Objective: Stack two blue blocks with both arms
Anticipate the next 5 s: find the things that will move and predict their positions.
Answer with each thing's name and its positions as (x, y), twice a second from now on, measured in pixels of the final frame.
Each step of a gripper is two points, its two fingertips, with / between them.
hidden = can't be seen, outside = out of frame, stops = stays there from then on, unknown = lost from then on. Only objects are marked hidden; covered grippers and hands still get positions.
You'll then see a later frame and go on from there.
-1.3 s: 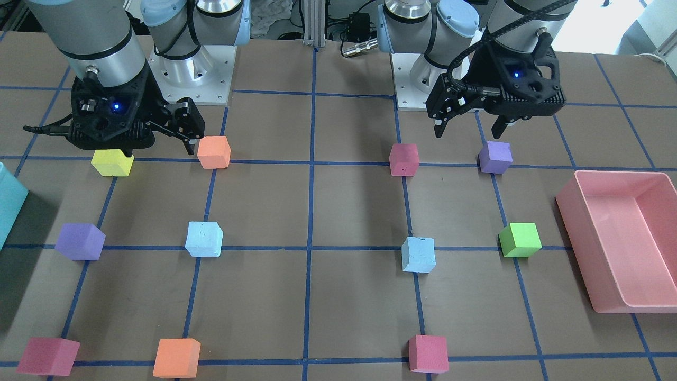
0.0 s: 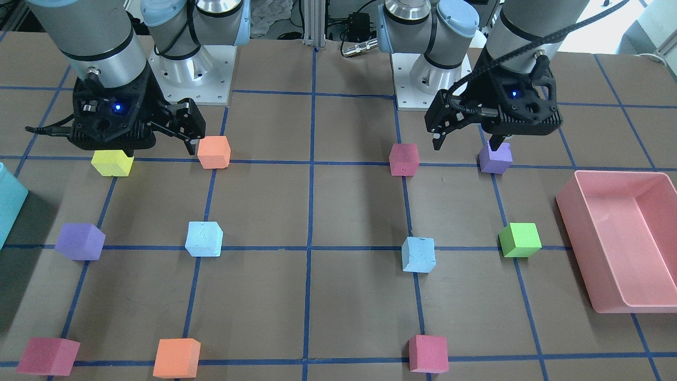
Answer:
light blue block: (204, 239) (204, 239) (205, 239) (213, 238) (260, 231) (304, 218) hidden hidden hidden (315, 189) (315, 189)
light blue block: (418, 255) (418, 255) (418, 255) (418, 255) (418, 255) (418, 255) (415, 253) (410, 250) (392, 231) (372, 211) (352, 199)
robot's left gripper: (489, 148)/(437, 148) (478, 202)/(430, 203) (450, 239)/(407, 241) (439, 251)/(399, 251) (438, 253)/(400, 253) (431, 254)/(403, 254) (426, 258)/(404, 258) (418, 249)/(395, 247) (402, 227)/(378, 224) (384, 207)/(361, 204) (346, 189)/(323, 187)
robot's right gripper: (191, 151)/(134, 152) (204, 183)/(153, 185) (222, 230)/(180, 233) (220, 239)/(193, 241) (270, 236)/(248, 238) (320, 206)/(300, 209) (329, 183)/(310, 186) (325, 187)/(305, 189) (327, 187)/(291, 190) (283, 160)/(237, 162) (222, 150)/(168, 153)

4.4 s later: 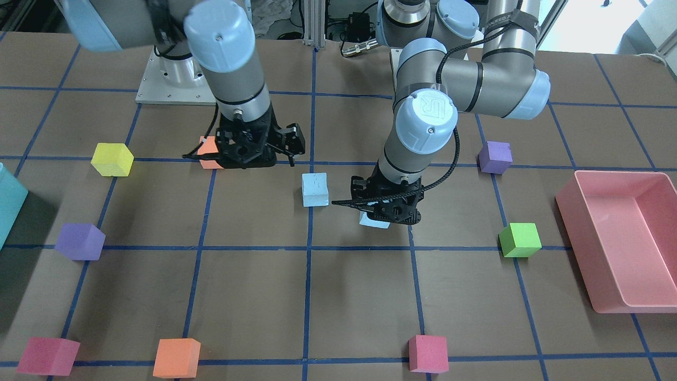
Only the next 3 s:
light blue block: (374, 213) (355, 201) (335, 189) (318, 178) stops
robot's left gripper: (388, 210)/(365, 207) (351, 190)/(327, 189) (333, 181)/(311, 181) (329, 177)/(307, 178) (327, 180)/(303, 181) (334, 184)/(295, 185) (398, 190)/(353, 188)
robot's right gripper: (292, 165)/(248, 167) (225, 150)/(172, 153) (216, 150)/(161, 153) (209, 151)/(153, 153) (209, 149)/(153, 153) (214, 148)/(158, 152) (216, 147)/(161, 152)

